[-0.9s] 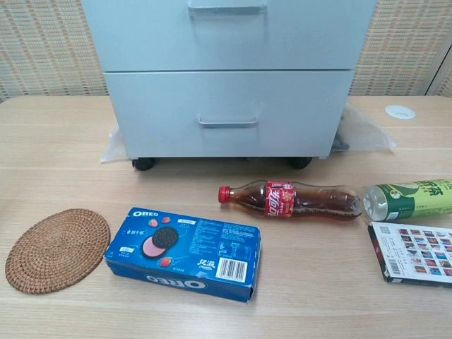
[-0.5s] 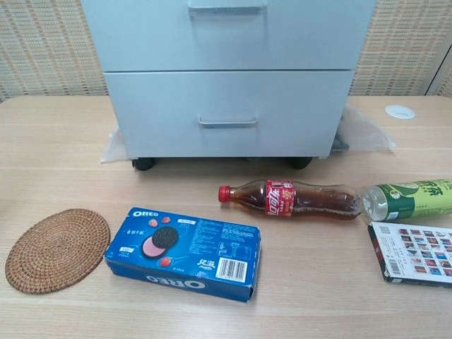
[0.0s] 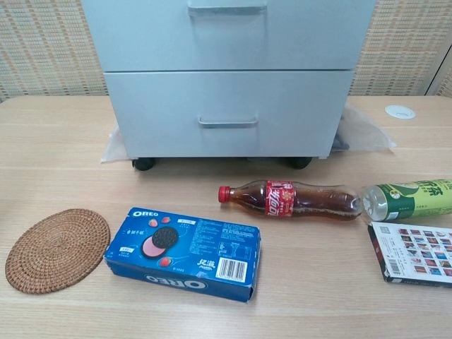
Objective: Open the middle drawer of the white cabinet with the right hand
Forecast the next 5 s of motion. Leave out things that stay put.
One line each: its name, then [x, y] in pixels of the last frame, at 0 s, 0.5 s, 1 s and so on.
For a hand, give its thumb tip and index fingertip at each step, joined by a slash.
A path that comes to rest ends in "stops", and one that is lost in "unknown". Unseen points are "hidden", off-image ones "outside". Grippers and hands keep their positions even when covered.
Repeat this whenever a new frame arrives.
white cabinet middle drawer: [228, 34] [228, 34] [228, 34] [228, 34] [228, 35] [229, 40] [229, 46] [228, 52] stops
black five-fingered robot hand: outside [395, 37]/[357, 0] [331, 33]/[288, 0] [294, 35]/[250, 3] [292, 45]/[251, 7] [305, 56]/[257, 14] [315, 66]/[259, 22] [322, 65]/[262, 26] [351, 23]/[289, 9] outside outside

